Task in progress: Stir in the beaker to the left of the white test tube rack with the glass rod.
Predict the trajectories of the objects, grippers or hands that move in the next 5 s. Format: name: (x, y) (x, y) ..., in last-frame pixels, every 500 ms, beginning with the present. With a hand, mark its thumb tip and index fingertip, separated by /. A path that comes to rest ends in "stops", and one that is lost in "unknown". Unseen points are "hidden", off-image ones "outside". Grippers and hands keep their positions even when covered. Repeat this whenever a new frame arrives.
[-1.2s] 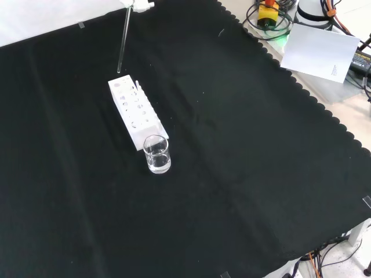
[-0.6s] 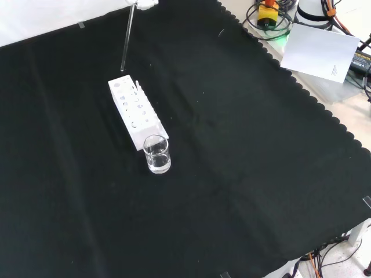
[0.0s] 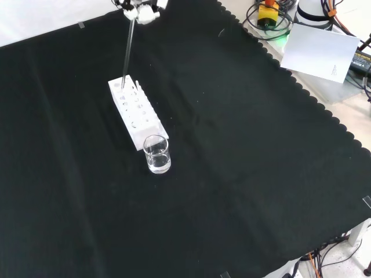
glass rod: (129, 41) (136, 54) (140, 59) (145, 71) (147, 81) (151, 96) (153, 101) (156, 106) (157, 115) (156, 123) (155, 129)
white five-fingered robot hand: (139, 16)/(132, 14) (146, 25)/(139, 24) (150, 28)/(143, 27) (155, 41)/(148, 41) (156, 52)/(149, 52) (159, 66)/(153, 68) (161, 71)/(155, 73) (162, 78)/(156, 79) (162, 89)/(156, 91) (161, 98)/(155, 100) (159, 105)/(152, 107)

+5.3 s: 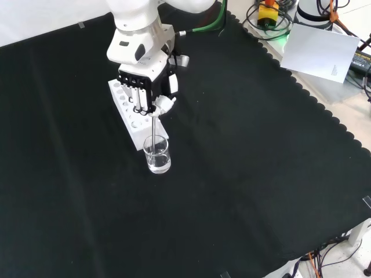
glass rod: (154, 132) (153, 125) (157, 126) (156, 132) (151, 127) (154, 129) (159, 131) (158, 131) (152, 125) (156, 123) (157, 128)
white five-fingered robot hand: (158, 109)/(151, 112) (157, 101)/(150, 104) (161, 103)/(154, 106) (160, 109)/(153, 112) (155, 103)/(147, 106) (157, 105)/(150, 108) (162, 109)/(155, 112) (161, 109)/(154, 112) (156, 101)/(149, 104) (161, 99)/(154, 102) (161, 104)/(154, 108)

